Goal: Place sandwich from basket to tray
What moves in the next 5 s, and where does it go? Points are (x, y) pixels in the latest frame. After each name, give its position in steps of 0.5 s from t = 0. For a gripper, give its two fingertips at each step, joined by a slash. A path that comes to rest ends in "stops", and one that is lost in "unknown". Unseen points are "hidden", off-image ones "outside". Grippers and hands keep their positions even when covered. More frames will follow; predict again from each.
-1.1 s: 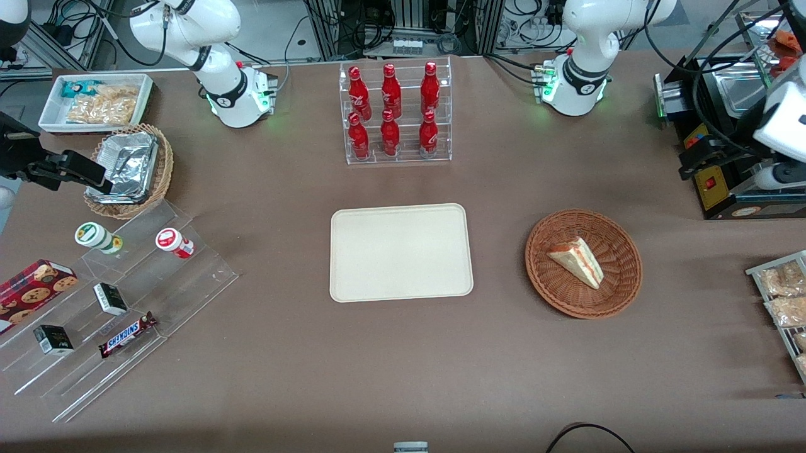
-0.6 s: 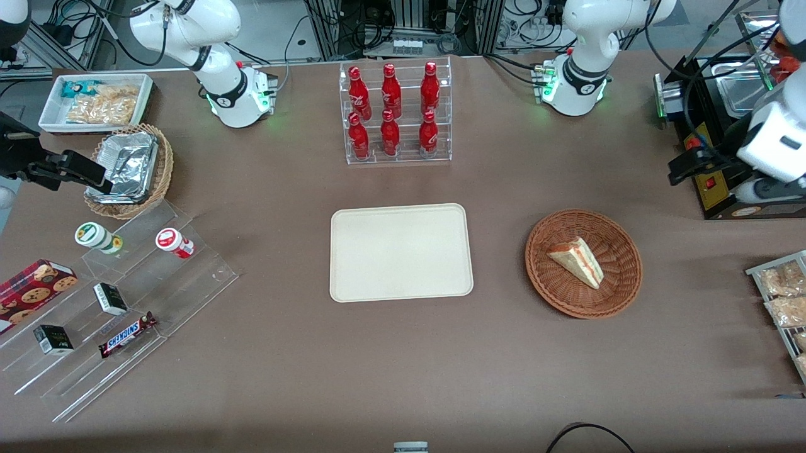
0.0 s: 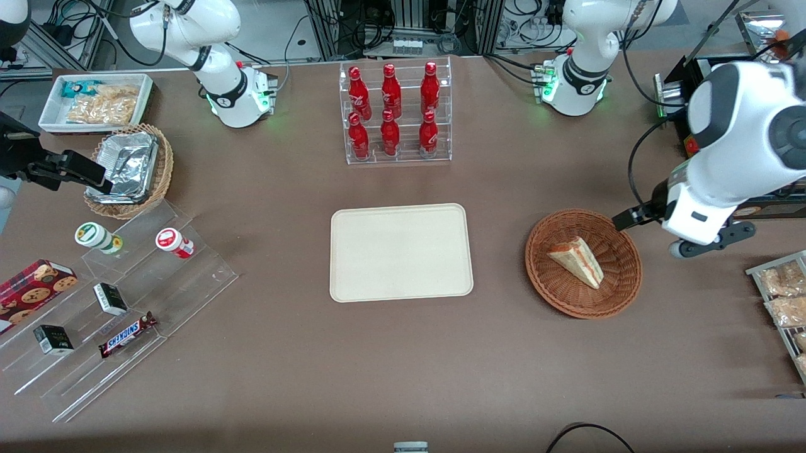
wrapped triangular sandwich: (577, 262) (577, 262) (577, 262) (577, 262) (571, 258) (565, 254) (559, 249) (475, 255) (428, 259) (414, 257) (408, 254)
gripper: (619, 226)/(659, 212) (597, 255)/(619, 227) (580, 262)/(596, 234) (568, 263)/(584, 235) (565, 263)/(579, 240) (578, 257)/(582, 249) (551, 235)/(555, 231) (459, 230)/(464, 228) (418, 235)/(424, 234) (409, 238)/(414, 237) (403, 233)/(410, 232)

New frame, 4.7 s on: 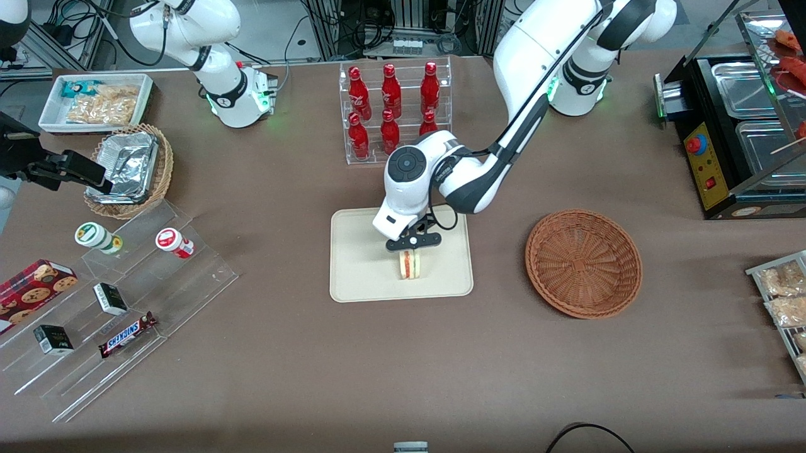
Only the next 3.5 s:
gripper: (406, 236)/(411, 235) (397, 234)/(415, 232) (396, 236)/(431, 229) (492, 235)/(530, 214) (607, 206)/(650, 182) (665, 177)/(714, 161) (675, 161)/(728, 152) (684, 172)/(737, 164)

